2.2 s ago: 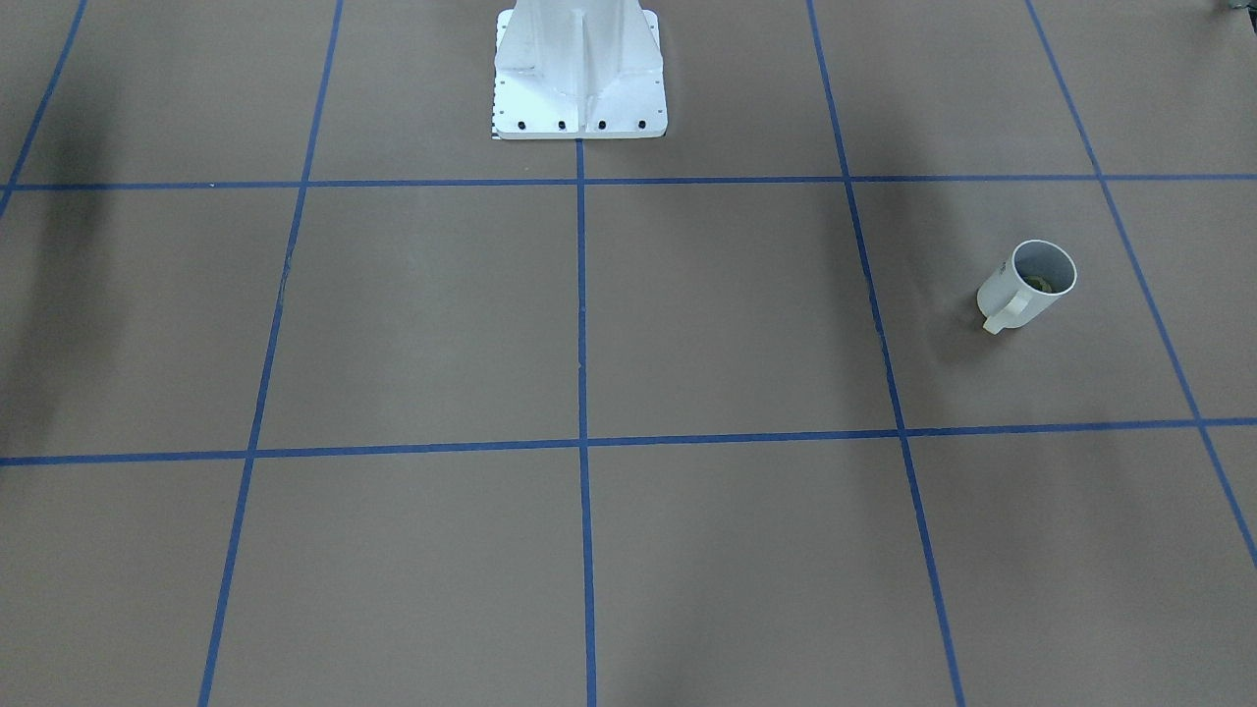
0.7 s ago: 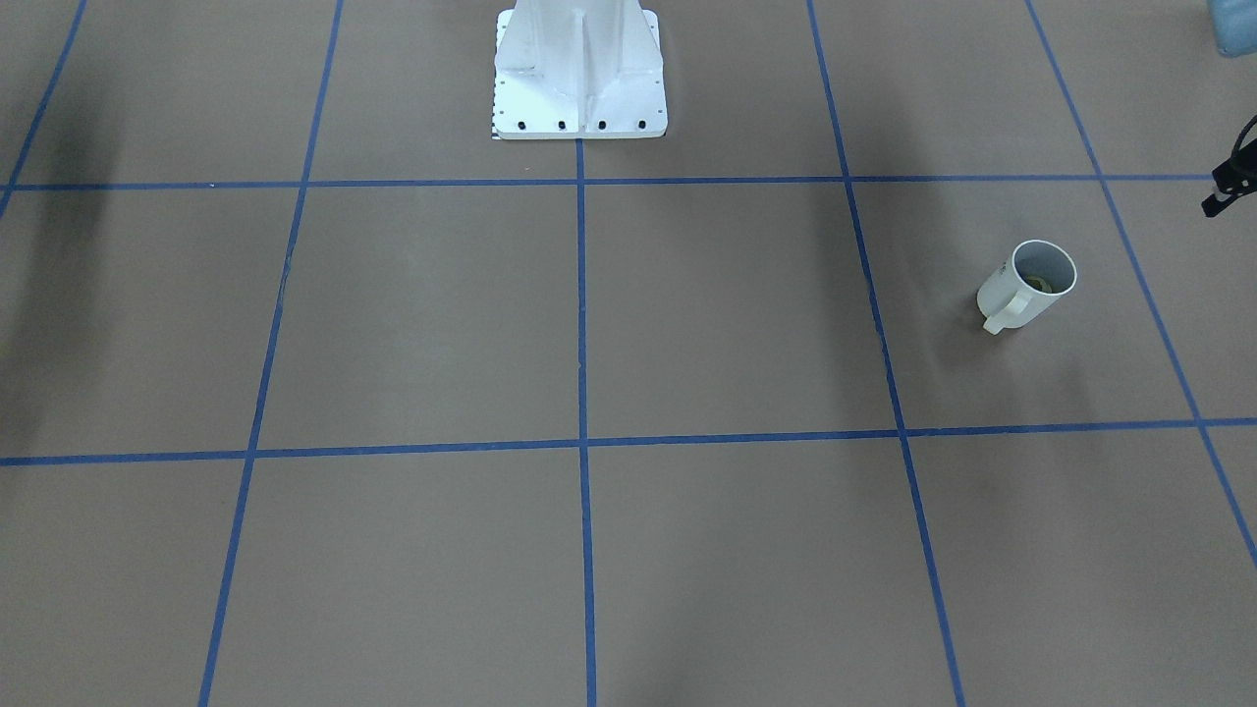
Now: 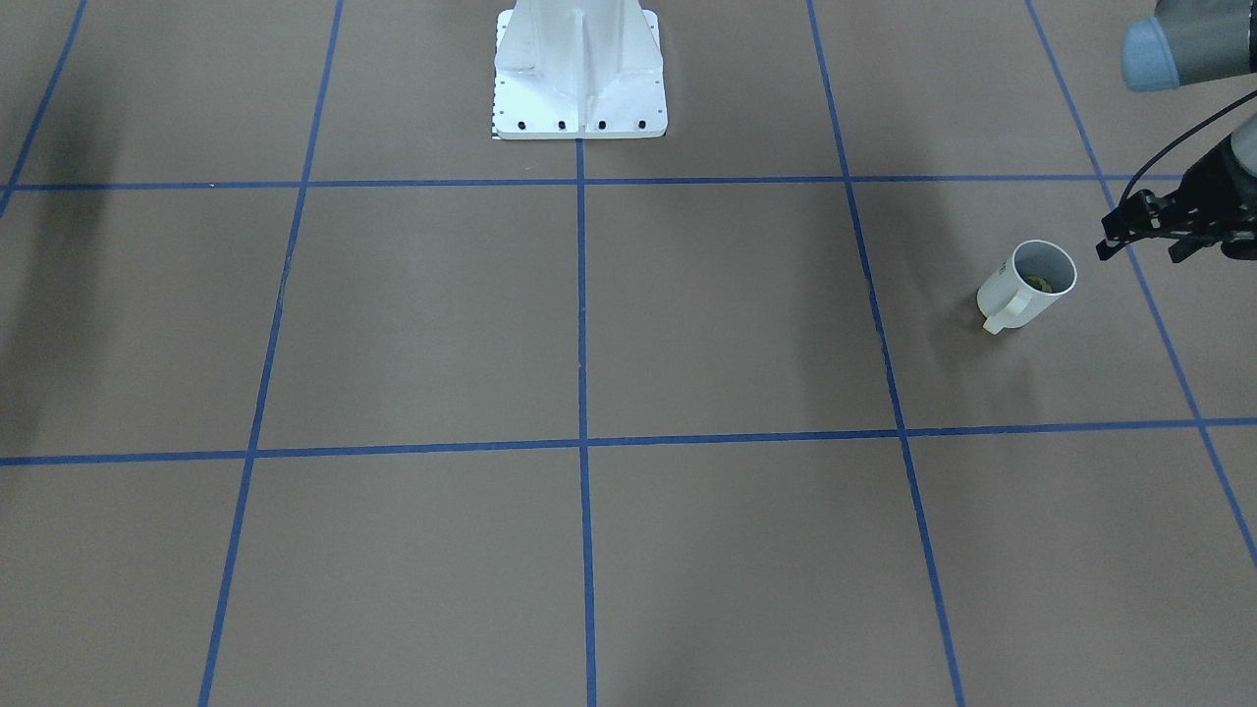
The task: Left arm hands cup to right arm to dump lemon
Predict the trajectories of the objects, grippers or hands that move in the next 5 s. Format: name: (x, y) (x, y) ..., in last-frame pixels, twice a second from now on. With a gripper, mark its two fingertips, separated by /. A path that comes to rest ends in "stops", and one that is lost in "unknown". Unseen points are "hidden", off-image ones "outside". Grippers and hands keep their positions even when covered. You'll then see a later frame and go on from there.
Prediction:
white mug: (1025, 285) (1025, 285) (1025, 285) (1025, 285) (1025, 285) (1009, 273) (991, 260) (917, 251) (755, 249) (647, 254) (601, 268)
yellow-green lemon: (1037, 285) (1037, 285) (1037, 285) hidden hidden hidden hidden hidden hidden (668, 245) hidden
robot's left gripper: (1169, 255)/(1102, 252) (1139, 269)/(1073, 267) (1125, 269)/(1059, 266) (1120, 272)/(1054, 269) (1094, 276)/(1031, 272) (1064, 277)/(1026, 274) (1025, 263)/(1022, 263) (953, 237)/(949, 236) (785, 224)/(781, 224) (655, 234)/(652, 235) (586, 244)/(582, 246)
robot's right gripper: outside outside outside outside outside outside outside outside outside (59, 269)/outside (259, 295)/(184, 335)

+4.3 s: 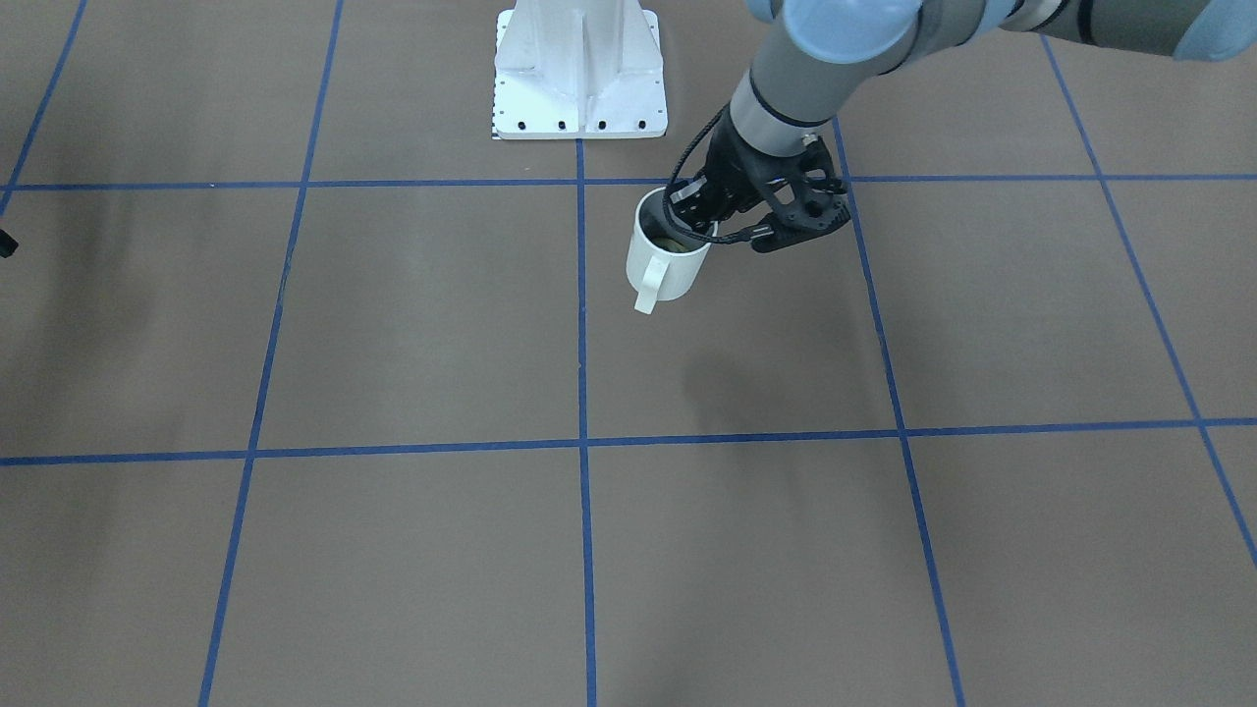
white mug: (668, 247) (622, 262) (577, 276) (541, 290) (537, 300) (528, 300) (520, 299) (514, 296) (511, 289) (501, 270) (491, 252)
yellow-green lemon: (668, 245) hidden hidden hidden hidden hidden hidden (518, 288) (517, 281) (507, 262) (499, 247)
robot's left gripper: (703, 227)/(699, 228) (608, 239)/(604, 240) (576, 248)/(572, 250) (567, 249)/(563, 251) (567, 272)/(563, 274) (553, 273)/(550, 275) (544, 257)/(540, 260) (540, 251)/(537, 254) (538, 243)/(535, 246) (525, 225)/(521, 228) (517, 208)/(514, 210)
robot's right gripper: outside (158, 287)/(81, 328) (360, 279)/(290, 320) (496, 228)/(432, 278) (546, 192)/(475, 236) (551, 201)/(476, 237) (557, 226)/(479, 256) (544, 234)/(462, 261) (538, 239)/(454, 265) stops

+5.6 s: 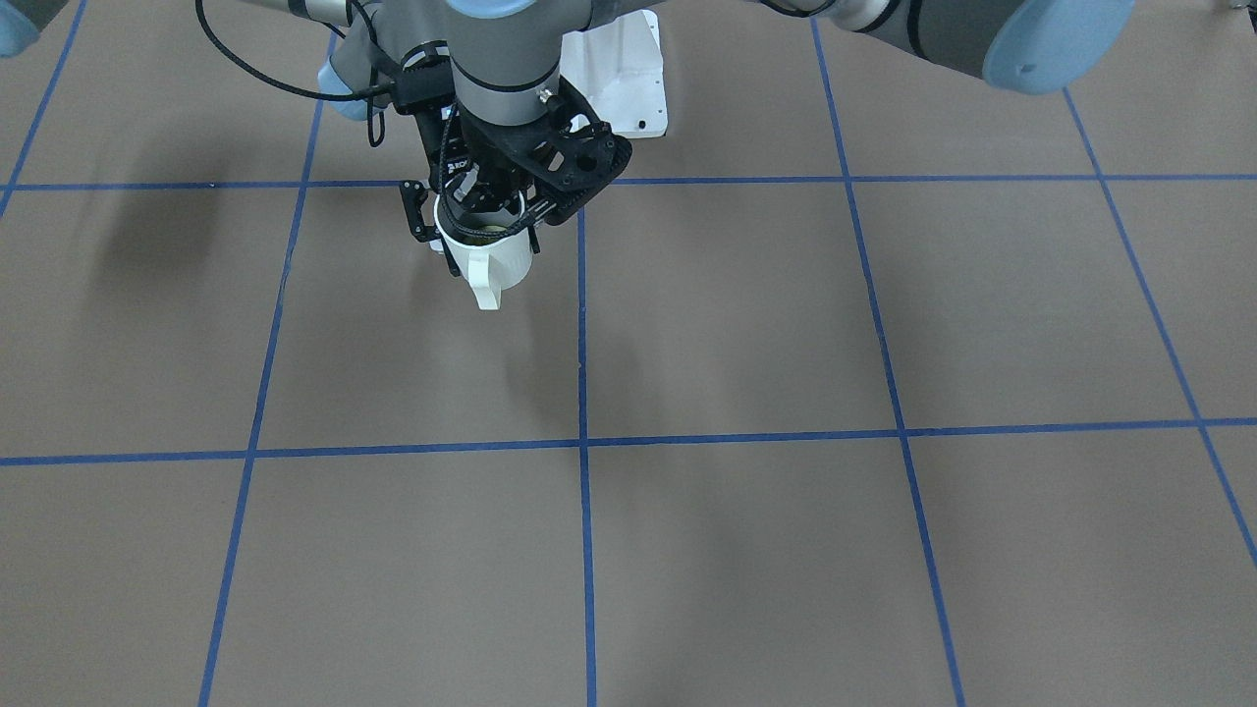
white mug: (485, 242) (482, 240) (480, 238) (346, 246) (180, 258) (67, 265) hidden hidden hidden hidden hidden
robot's left gripper: (512, 200)/(509, 203) (521, 183)/(490, 207) (544, 136)/(471, 184) (648, 137)/(577, 176) (692, 145)/(621, 182) (700, 150)/(631, 189) (696, 152)/(626, 189) (696, 164)/(624, 200) stops
robot's right gripper: (531, 252)/(452, 274) (529, 258)/(454, 278) (524, 260)/(449, 281) (427, 292)/(350, 306) (239, 294)/(165, 311) (62, 287)/(15, 310) outside outside outside outside outside

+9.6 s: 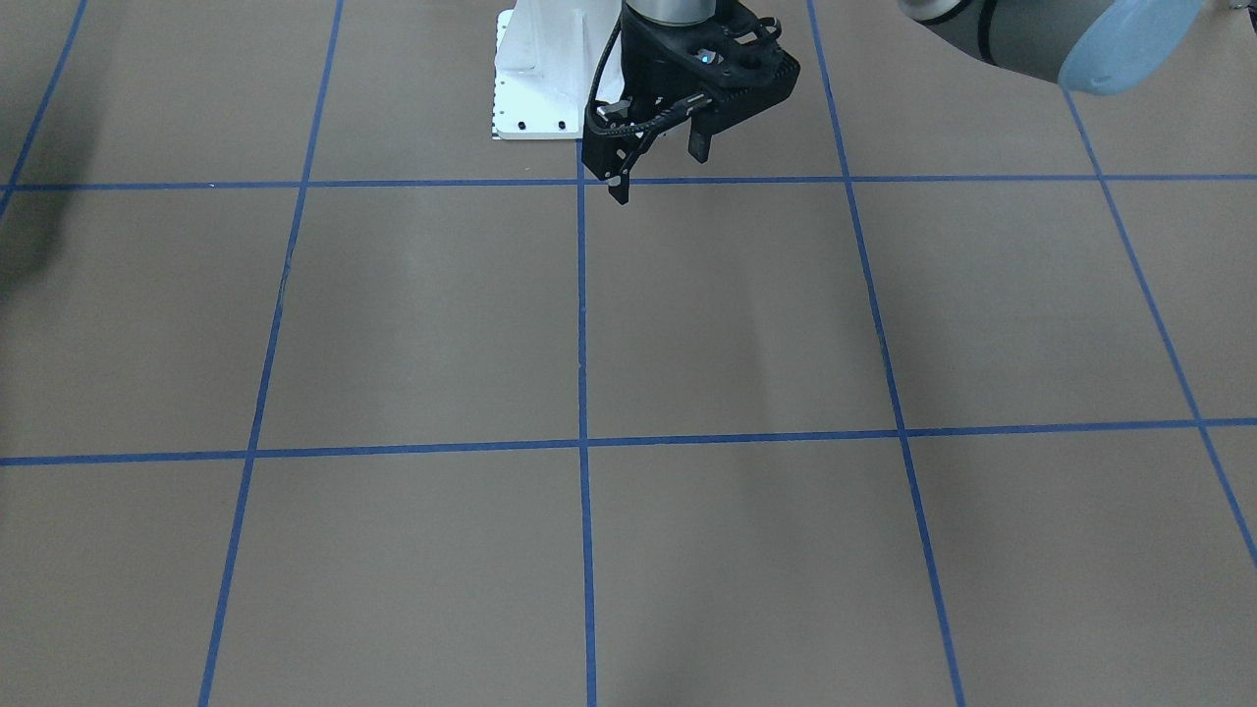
white mug: hidden hidden (65, 417) (225, 368) (369, 322) (420, 293) (451, 262) (465, 247) (469, 241) (472, 235) (473, 230)
robot's left gripper: (694, 158)/(621, 195) (685, 154)/(612, 190) (678, 152)/(604, 187) (672, 150)/(597, 183) (653, 137)/(575, 168) (592, 132)/(509, 170) (568, 144)/(484, 190) (540, 147)/(451, 184) (541, 139)/(456, 180) (548, 153)/(468, 195) (547, 164)/(474, 204)
robot's right gripper: outside outside (116, 439)/(88, 450) (335, 391)/(269, 401) (426, 353)/(347, 358) (478, 321)/(395, 322) (499, 295)/(418, 294) (508, 283)/(427, 283) (514, 277)/(432, 278) (517, 269)/(435, 271) (518, 258)/(436, 262)

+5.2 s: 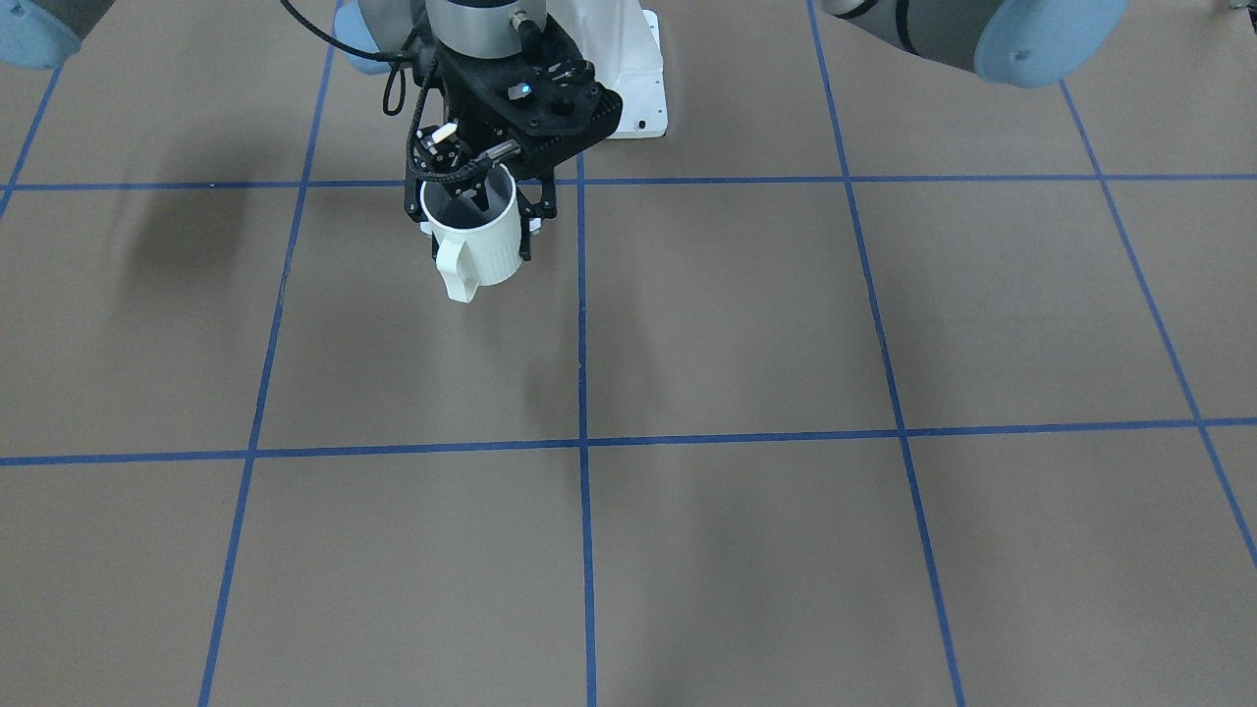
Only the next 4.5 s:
white mug: (473, 228) (473, 228) (472, 228) (471, 228) (470, 226) (468, 224) (541, 222) (637, 220) (733, 219) (848, 260)
robot's left gripper: (541, 165)/(476, 201) (528, 172)/(486, 194) (524, 174)/(490, 192) (521, 173)/(490, 190) (510, 177)/(499, 183) (502, 175)/(499, 177) (498, 157)/(494, 159) (582, 153)/(579, 154) (766, 184)/(763, 185) (901, 236)/(898, 237)
robot's right gripper: (519, 258)/(437, 261) (519, 256)/(437, 259) (518, 256)/(436, 260) (519, 256)/(437, 259) (518, 255)/(436, 259) (524, 253)/(434, 257) (528, 258)/(441, 261) (517, 288)/(432, 293) (465, 316)/(383, 331) (314, 335)/(226, 360)

